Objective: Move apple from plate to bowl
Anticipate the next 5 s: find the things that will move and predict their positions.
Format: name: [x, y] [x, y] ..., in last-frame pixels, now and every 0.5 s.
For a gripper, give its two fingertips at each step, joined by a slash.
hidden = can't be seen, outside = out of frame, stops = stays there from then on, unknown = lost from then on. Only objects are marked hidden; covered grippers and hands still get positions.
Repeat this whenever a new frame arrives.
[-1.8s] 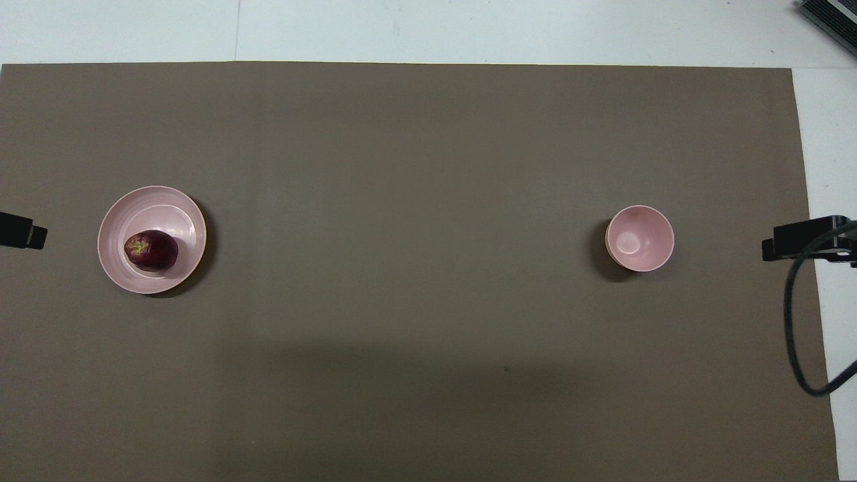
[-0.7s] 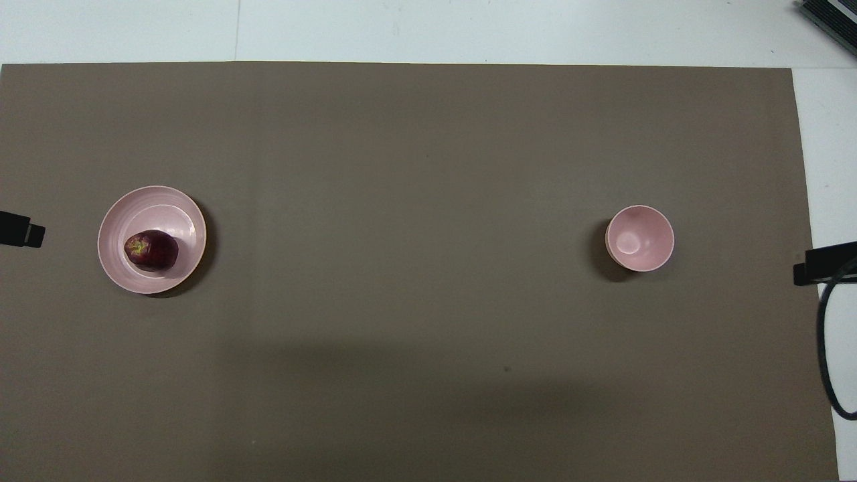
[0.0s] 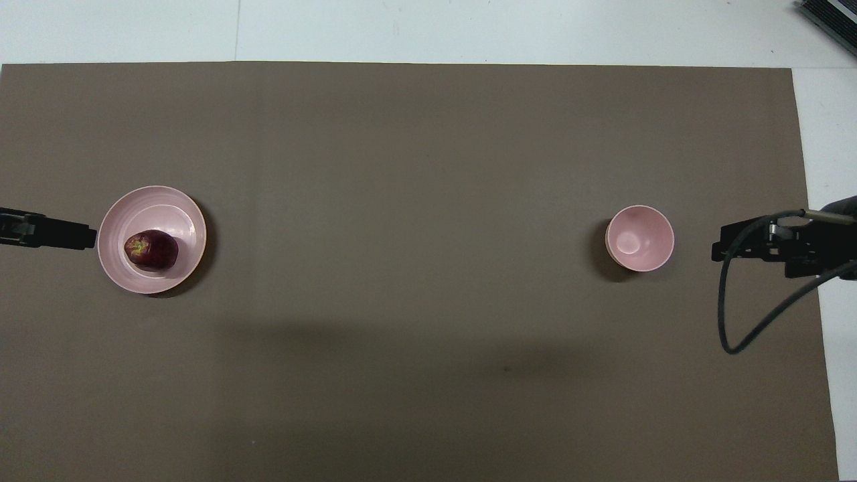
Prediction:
dark red apple: [151, 249] [151, 249] [151, 249] [154, 249] [147, 238] [165, 219] [239, 188] [303, 147] [342, 116] [378, 137] [386, 146]
robot's left gripper: [87, 237]/[13, 228] [135, 242]/[74, 236] [155, 240]/[103, 236] [166, 250]/[126, 248] [161, 247]/[128, 244] [158, 221]/[124, 218] [257, 197]/[224, 195] [306, 134]/[273, 141] [351, 101]/[318, 110] [391, 134]/[357, 140] [393, 142]/[359, 147]
robot's right gripper: [786, 269]/[717, 253] [706, 257]/[645, 231] [544, 225]/[499, 192] [471, 222]/[436, 182] [441, 211]/[417, 163] [391, 201]/[389, 146] [373, 180]/[390, 125] [374, 178]/[393, 123] [373, 178]/[388, 121] [385, 172]/[398, 114] [379, 171]/[387, 124]

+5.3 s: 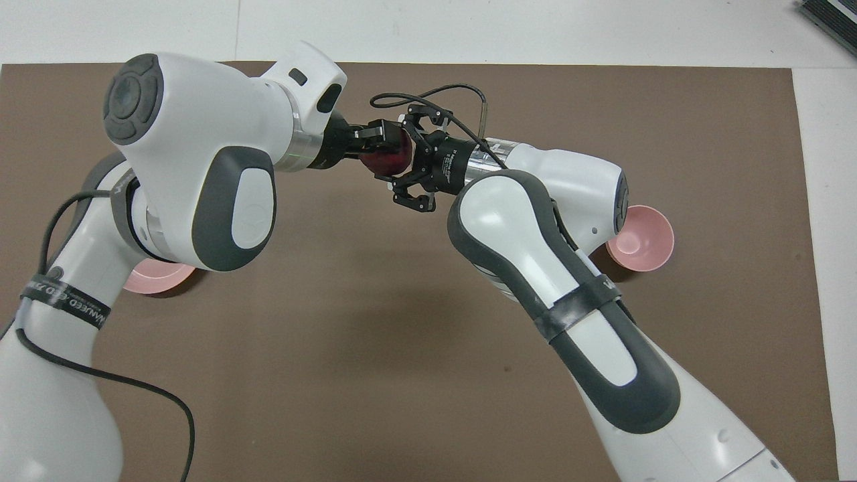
dark red apple: [386, 149] [388, 149] [390, 152] [404, 177] [482, 202] [556, 221] [634, 238] [651, 242] stops
robot's left gripper: [393, 144]/[359, 150] [400, 146]/[348, 156] [379, 163]/[328, 173] [316, 172]/[264, 179] [266, 168]/[209, 169] [177, 185]/[106, 182] [64, 225]/outside [45, 250]/outside [45, 251]/outside [33, 251]/outside [22, 252]/outside
robot's right gripper: [379, 173]/[386, 126] [382, 170]/[388, 125] [387, 173]/[388, 128] [413, 191]/[399, 152] [502, 200]/[472, 176] [593, 225]/[549, 215] [683, 244]/[639, 241] [666, 231]/[625, 231] [663, 230]/[623, 231] [661, 225]/[622, 225] [670, 213]/[620, 213]

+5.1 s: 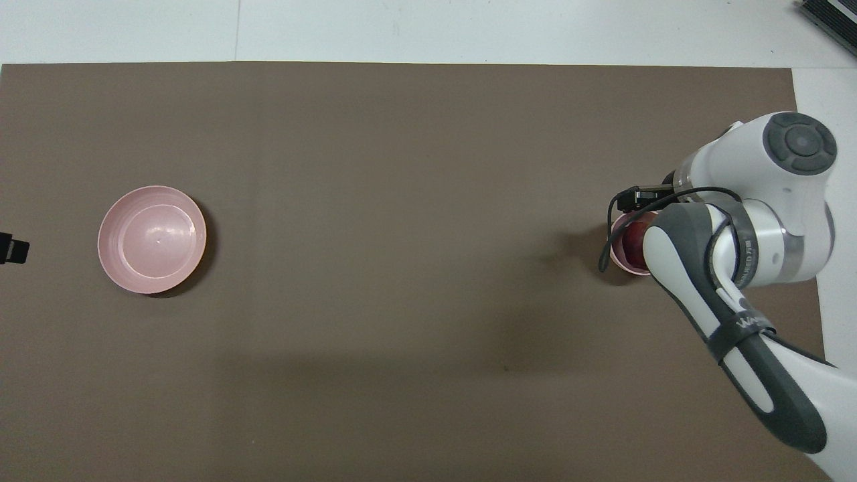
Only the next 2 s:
robot's right gripper: [679, 206]/[627, 206] [772, 218]/[704, 214] outside/[801, 259] outside/[808, 262] outside/[796, 269]

